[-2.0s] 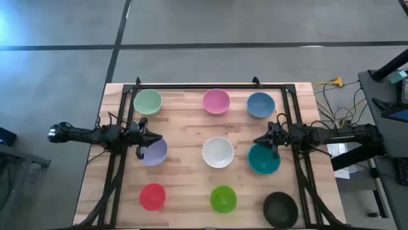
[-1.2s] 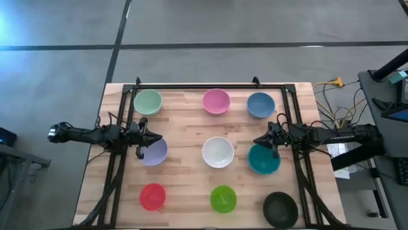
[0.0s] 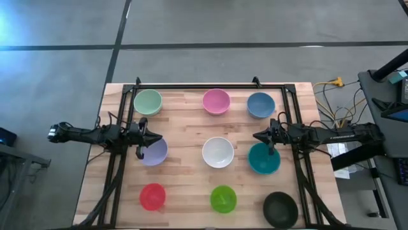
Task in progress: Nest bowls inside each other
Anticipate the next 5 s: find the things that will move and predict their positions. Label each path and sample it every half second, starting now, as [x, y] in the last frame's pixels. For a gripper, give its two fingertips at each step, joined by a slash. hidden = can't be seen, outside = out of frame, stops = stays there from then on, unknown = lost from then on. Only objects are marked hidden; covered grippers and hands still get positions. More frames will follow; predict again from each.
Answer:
robot's left gripper: [164, 138]/[164, 138] [164, 138]/[164, 138] [164, 139]/[164, 139] [161, 134]/[161, 134] [112, 89]/[112, 89] [152, 103]/[152, 103] [169, 110]/[169, 110] [149, 146]/[149, 146] [141, 137]/[141, 137] [147, 130]/[147, 130] [153, 128]/[153, 128]
robot's right gripper: [252, 135]/[252, 135] [258, 128]/[258, 128] [255, 124]/[254, 124] [263, 111]/[263, 111] [275, 96]/[275, 96] [267, 96]/[267, 96] [228, 101]/[228, 101] [249, 96]/[249, 96] [245, 110]/[245, 110] [243, 105]/[243, 105] [248, 98]/[251, 96]

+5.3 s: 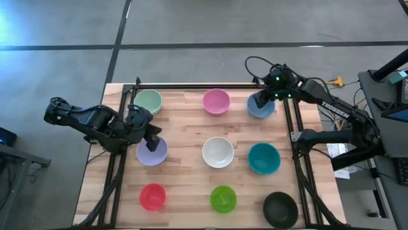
blue bowl: [261, 105] [261, 105] [261, 105] [260, 105] [259, 106] [255, 111] [236, 121] [211, 145] [212, 149] [216, 146] [217, 150]
robot's left gripper: [162, 129]/[162, 129] [169, 131]/[169, 131] [168, 132]/[168, 132] [169, 132]/[169, 132] [180, 132]/[180, 132] [173, 131]/[173, 131] [154, 129]/[154, 129] [154, 133]/[154, 133] [158, 137]/[158, 137] [157, 137]/[157, 137] [154, 135]/[154, 135]
robot's right gripper: [253, 96]/[259, 93] [251, 103]/[257, 99] [247, 113]/[252, 109] [248, 118]/[250, 116] [253, 114]/[253, 114] [263, 115]/[263, 115] [243, 131]/[243, 131] [208, 166]/[208, 166] [209, 170]/[209, 170] [214, 163]/[214, 163] [216, 166]/[216, 166]

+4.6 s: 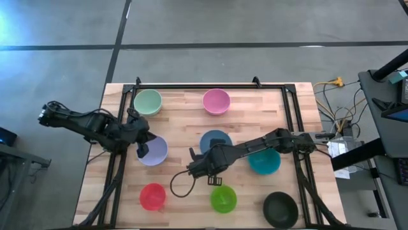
blue bowl: [216, 145] [217, 151] [215, 153] [214, 156] [212, 158] stops
robot's left gripper: [156, 136]/[156, 136] [154, 135]/[154, 135] [154, 137]/[154, 137] [154, 139]/[154, 139] [155, 140]/[155, 140] [155, 140]/[155, 140] [154, 139]/[154, 139] [160, 129]/[160, 129] [164, 106]/[164, 106] [155, 99]/[155, 99] [154, 101]/[158, 105]
robot's right gripper: [215, 162]/[215, 162] [216, 167]/[216, 167] [213, 171]/[213, 171] [213, 175]/[213, 170] [207, 175]/[207, 175] [209, 173]/[209, 173] [211, 148]/[211, 148] [235, 136]/[235, 136] [235, 136]/[235, 136] [247, 130]/[247, 130] [245, 131]/[245, 131]

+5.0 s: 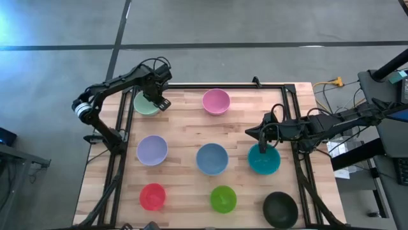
mint green bowl: [148, 103] [148, 103] [145, 109] [182, 113] [203, 146] [213, 149] [216, 153] [214, 157] stops
robot's left gripper: [154, 101]/[158, 105] [152, 108]/[158, 113] [154, 117]/[155, 118] [186, 124]/[186, 124] [194, 159]/[194, 159] [201, 156]/[201, 156] [201, 160]/[201, 160] [198, 163]/[198, 163] [200, 162]/[196, 165] [200, 163]/[197, 165] [197, 165]/[197, 165]

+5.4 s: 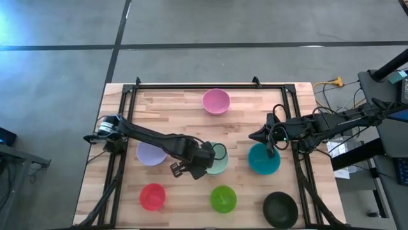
pink bowl: [216, 102] [216, 102] [216, 102] [216, 102] [216, 102] [216, 102] [216, 102] [216, 102] [216, 102] [225, 99] [221, 116]
robot's left gripper: [197, 164]/[197, 164] [197, 165]/[196, 165] [198, 164]/[197, 164] [200, 158]/[200, 159] [204, 145]/[204, 145] [188, 133]/[188, 133] [176, 124]/[176, 125] [166, 112]/[166, 113] [161, 118]/[162, 118] [165, 123]/[166, 124] [170, 123]/[170, 123]
robot's right gripper: [249, 136]/[249, 136] [249, 136]/[249, 136] [249, 136]/[249, 136] [249, 136]/[249, 136] [233, 129]/[233, 129] [222, 105]/[222, 105] [227, 108]/[228, 106] [221, 109]/[221, 104] [220, 115]/[219, 111] [224, 114]/[224, 114] [227, 118]/[227, 118]

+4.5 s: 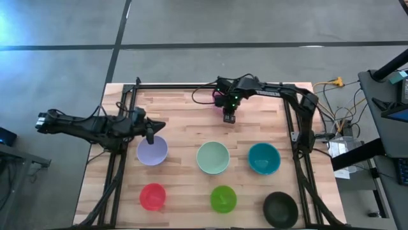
pink bowl: [225, 99] [221, 116] [216, 132] [210, 148] [207, 149] [208, 152] [210, 155] [213, 158] stops
robot's left gripper: [165, 123]/[166, 124] [170, 123]/[170, 123] [172, 126]/[172, 126] [170, 132]/[170, 133] [165, 137]/[165, 137] [164, 139]/[164, 140] [164, 142]/[164, 142] [164, 143]/[164, 144] stops
robot's right gripper: [224, 114]/[224, 114] [227, 118]/[227, 118] [223, 146]/[223, 146] [211, 166]/[211, 166] [209, 169]/[209, 169] [216, 168]/[216, 168] [216, 174]/[216, 174] [213, 175]/[213, 172] [216, 174]/[215, 170] [216, 172]/[216, 172] [218, 174]/[218, 174]

